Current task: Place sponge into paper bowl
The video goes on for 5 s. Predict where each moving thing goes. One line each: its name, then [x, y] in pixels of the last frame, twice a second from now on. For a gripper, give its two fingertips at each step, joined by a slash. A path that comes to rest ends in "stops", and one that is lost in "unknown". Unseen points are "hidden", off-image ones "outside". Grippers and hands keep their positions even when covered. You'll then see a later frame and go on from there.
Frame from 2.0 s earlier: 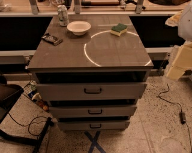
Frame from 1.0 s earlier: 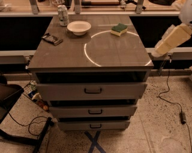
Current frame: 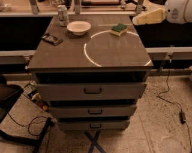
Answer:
robot gripper: [134, 21]/[137, 19] [133, 16]/[136, 15] [133, 12]/[135, 10] [127, 7]/[129, 6] [125, 7]/[128, 5] [124, 8]/[127, 7] [119, 16]/[121, 15] [114, 23]/[118, 21] [111, 30]/[116, 27] [110, 32]/[115, 28] [108, 34]/[113, 30]

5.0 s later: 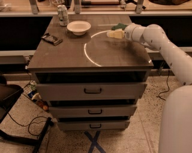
green and yellow sponge: [119, 30] [119, 30] [119, 30] [116, 30] [115, 30] [114, 30] [114, 29] [115, 24] [116, 17] [111, 12] [105, 11]
robot gripper: [108, 34]/[113, 30] [105, 34]/[111, 29] [105, 33]/[111, 28] [107, 32]/[111, 28] [107, 31]/[110, 28] [107, 31]/[109, 28] [107, 31]/[109, 28] [107, 27]/[110, 24] [109, 20]/[111, 17] [104, 16]/[106, 13] [98, 15]/[100, 12]

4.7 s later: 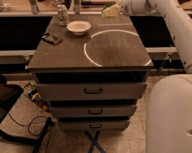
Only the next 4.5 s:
green and yellow sponge: [109, 10] [102, 11] [95, 12] [89, 14] [85, 17] [83, 19] [82, 20] [81, 21] [80, 23] [80, 24]
robot gripper: [103, 14]/[105, 11] [96, 15]/[98, 12] [89, 17]/[91, 14] [84, 18]/[85, 15] [80, 21]/[82, 18] [78, 22]/[79, 19] [76, 23]/[78, 20] [75, 24]/[77, 21] [74, 26]/[77, 22] [73, 28]/[77, 23]

